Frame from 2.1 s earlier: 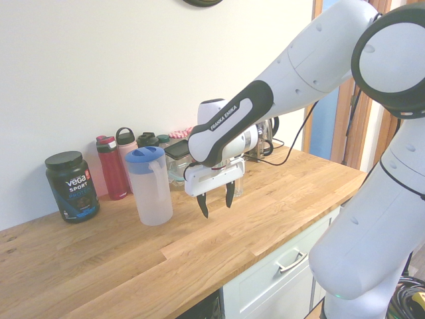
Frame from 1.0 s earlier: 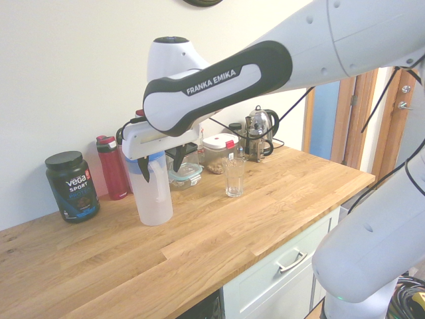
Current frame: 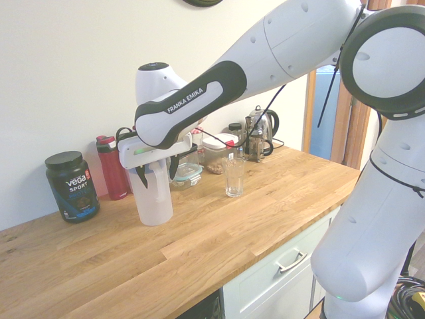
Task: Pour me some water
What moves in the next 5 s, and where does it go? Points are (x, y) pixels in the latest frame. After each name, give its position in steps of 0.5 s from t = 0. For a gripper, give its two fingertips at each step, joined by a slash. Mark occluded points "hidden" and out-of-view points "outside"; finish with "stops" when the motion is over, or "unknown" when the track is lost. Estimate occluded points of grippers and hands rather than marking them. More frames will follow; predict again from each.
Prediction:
translucent pitcher with blue lid: (150, 186) (149, 187) (148, 187) (150, 183) (164, 157) (203, 126) (231, 119) (232, 125) (229, 125) (242, 119) (254, 114)
robot gripper: (147, 189)/(172, 180) (149, 188)/(167, 182) (152, 188)/(161, 184) (155, 181)/(164, 177) (173, 149)/(182, 146) (220, 113)/(225, 112) (250, 105)/(252, 105) (250, 110)/(253, 111) (246, 111)/(249, 112) (258, 105)/(261, 106) (270, 99)/(273, 100)

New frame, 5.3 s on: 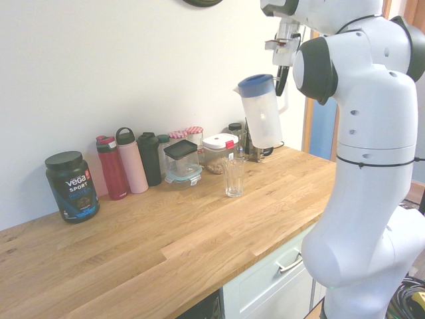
translucent pitcher with blue lid: (261, 110) (281, 119) (278, 138) (272, 144) (266, 150) (263, 143) (262, 139) (255, 126) (247, 113) (218, 103) (175, 96)
robot gripper: (277, 96)/(280, 96) (294, 102)/(296, 104) (288, 122)/(292, 124) (281, 128)/(284, 129) (273, 134)/(276, 135) (272, 132)/(275, 133) (271, 128)/(274, 129) (265, 113)/(268, 114) (259, 98)/(262, 99) (231, 89)/(235, 90) (189, 86)/(195, 85)

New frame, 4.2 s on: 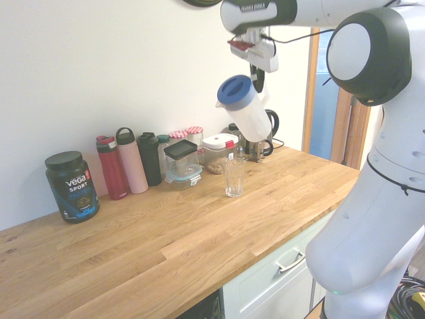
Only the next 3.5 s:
translucent pitcher with blue lid: (244, 108) (201, 100) (157, 93) (151, 130) (157, 162) (150, 178) (150, 186) (151, 192)
robot gripper: (256, 92)/(260, 93) (214, 88)/(219, 88) (173, 84)/(179, 82) (166, 123)/(172, 120) (171, 157)/(178, 154) (164, 174)/(171, 171) (163, 183)/(169, 180) (162, 187)/(168, 184)

